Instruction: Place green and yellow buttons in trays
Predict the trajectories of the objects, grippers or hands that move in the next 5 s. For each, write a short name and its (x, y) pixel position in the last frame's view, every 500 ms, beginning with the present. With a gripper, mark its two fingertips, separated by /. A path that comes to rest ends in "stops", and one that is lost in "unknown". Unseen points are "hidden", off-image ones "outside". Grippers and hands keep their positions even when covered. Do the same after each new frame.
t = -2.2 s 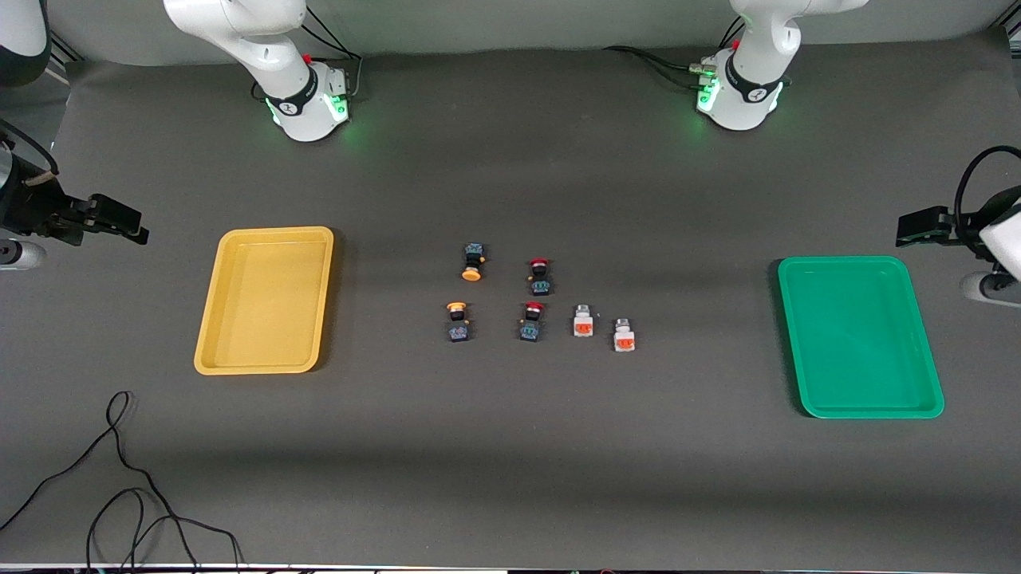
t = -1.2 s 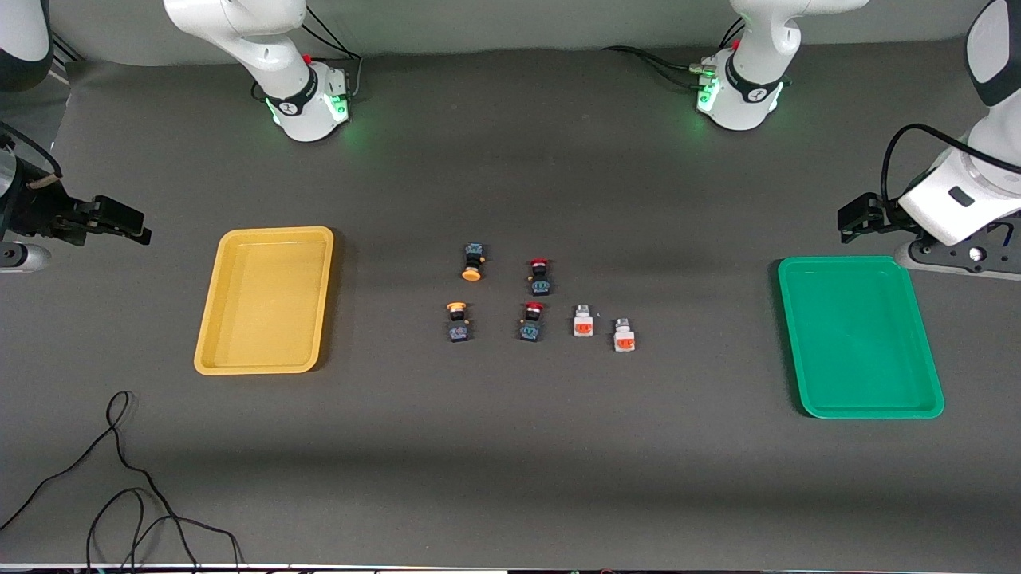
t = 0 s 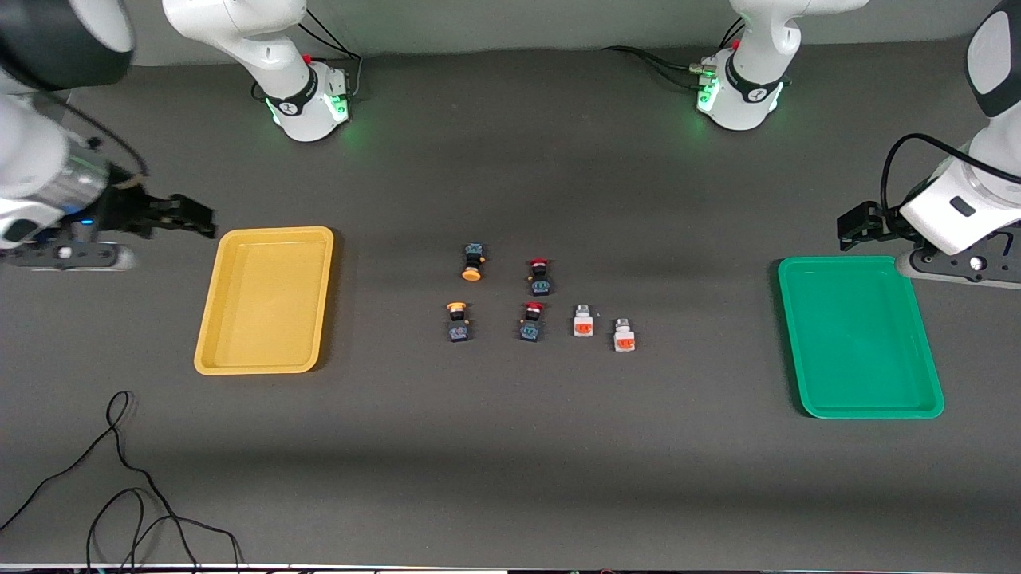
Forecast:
black button with yellow cap: (474, 262) (474, 262) (474, 262) (474, 262) hidden hidden hidden hidden hidden (180, 295) (203, 305)
robot's left gripper: (845, 246)/(914, 252) (845, 246)/(913, 252) (843, 243)/(910, 249) (798, 248)/(862, 251) (719, 288)/(776, 290) (659, 316)/(708, 317) (620, 336)/(663, 335) (611, 337)/(653, 336) (612, 341)/(639, 340) (619, 340)/(637, 340) (688, 317)/(711, 314)
robot's right gripper: (155, 233)/(213, 233) (337, 217)/(390, 226) (436, 202)/(484, 214) (445, 245)/(487, 256) (452, 259)/(491, 270) (459, 264)/(490, 272) (469, 269)/(483, 273) (422, 269)/(438, 271) (298, 282)/(317, 281) (171, 299)/(189, 295) (207, 316)/(221, 312)

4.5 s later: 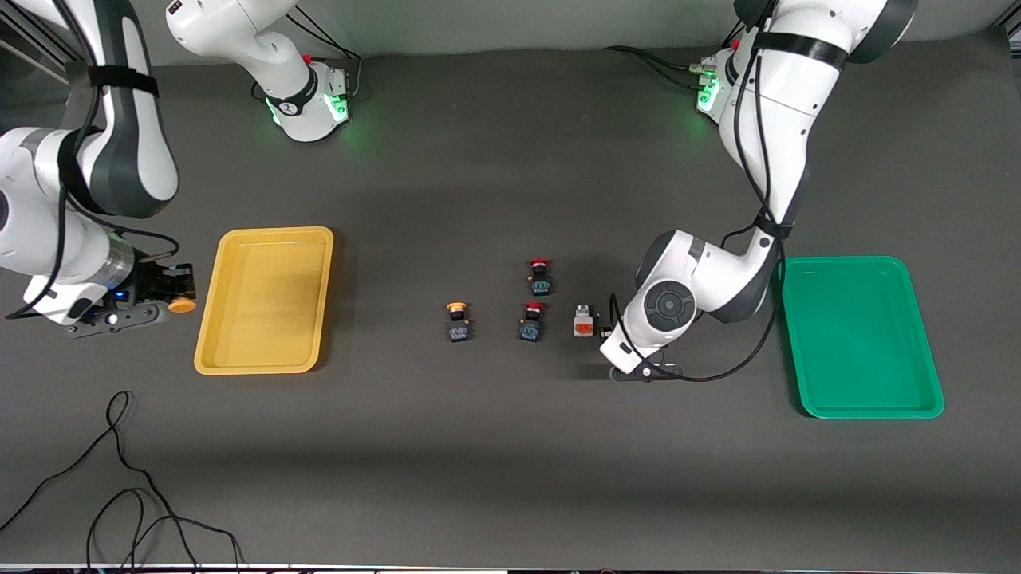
black button with yellow cap: (179, 295) (201, 305) (224, 314) (230, 316) hidden hidden hidden (230, 316) stops
black button with yellow cap: (458, 322) (458, 322) (458, 322) (458, 322) (458, 322) hidden hidden hidden hidden hidden (335, 289)
white and orange button: hidden hidden (876, 300) (905, 305) (901, 314) (891, 321) (883, 328) (876, 333) (876, 333) (876, 333) hidden
robot's left gripper: (618, 341)/(636, 340) (683, 320)/(705, 317) (829, 309)/(854, 305) (902, 310)/(925, 306) (889, 320)/(909, 319) (882, 328)/(901, 327) (879, 330)/(897, 330) (866, 336)/(891, 336) (879, 325)/(906, 327) (855, 318)/(885, 316) (717, 317)/(748, 310)
robot's right gripper: (174, 298)/(191, 294) (206, 315)/(220, 311) (217, 322)/(235, 317) (194, 328)/(235, 316) (238, 317)/(286, 308) (406, 289)/(455, 287) (428, 315)/(473, 316) (437, 326)/(478, 326) (447, 331)/(466, 332) (441, 317)/(460, 318) (315, 302)/(337, 298)

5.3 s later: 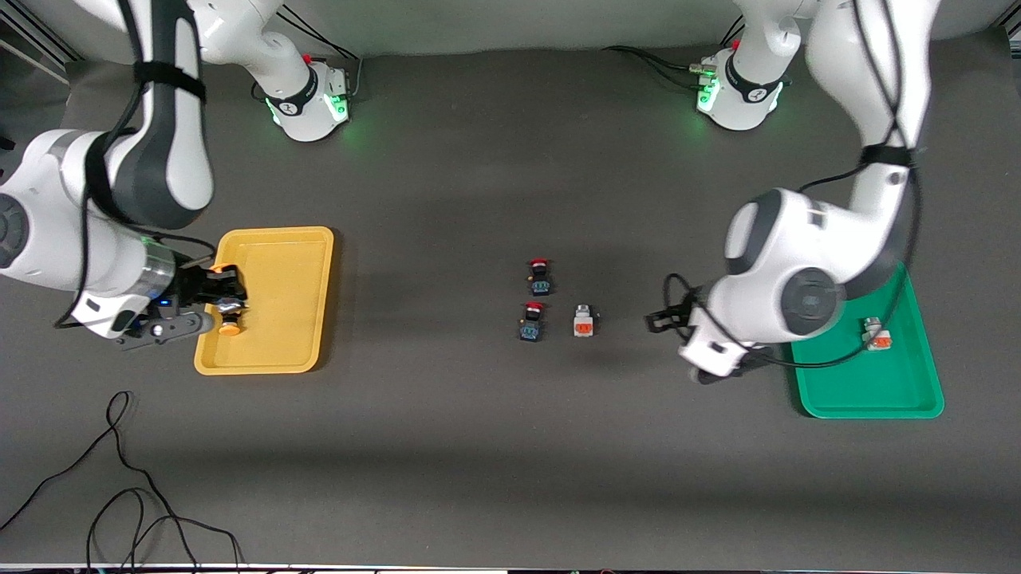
black button with yellow cap: (227, 285) (268, 300) (280, 309) (286, 316) stops
white and orange button: (584, 320) (584, 320) hidden hidden hidden hidden (679, 303) (810, 306) (864, 321) (846, 328) (828, 329)
robot's left gripper: (650, 320)/(682, 310) (593, 320)/(633, 310) (569, 324)/(610, 317) (564, 320)/(605, 317) (572, 322)/(590, 321) (591, 323)/(610, 320) (680, 306)/(703, 301) (803, 306)/(827, 303) (853, 320)/(876, 320) (835, 327)/(856, 328) (818, 328)/(837, 329)
robot's right gripper: (219, 300)/(240, 294) (264, 309)/(282, 306) (273, 316)/(290, 313) (263, 320)/(302, 312) (244, 320)/(287, 306) (197, 304)/(248, 285) (170, 283)/(226, 266) (150, 263)/(206, 249) (131, 244)/(185, 232) (102, 240)/(160, 233) (96, 241)/(155, 237)

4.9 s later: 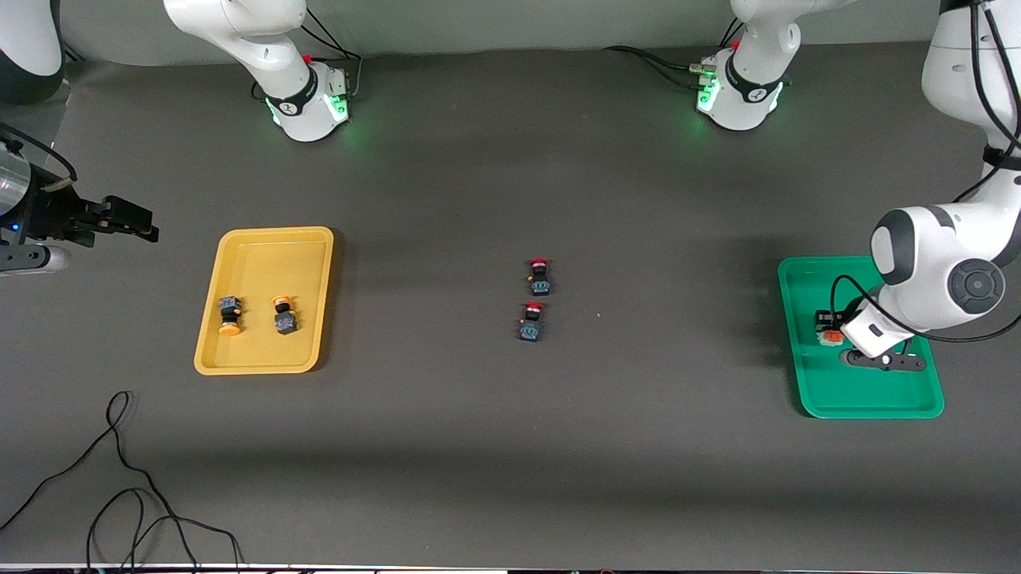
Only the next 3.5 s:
robot's left gripper: (820, 328)/(840, 329) (810, 327)/(839, 329) (836, 319)/(885, 323) (919, 255)/(984, 257) (926, 218)/(999, 223) (898, 215)/(968, 224) (867, 220)/(939, 230) (848, 233)/(919, 245)

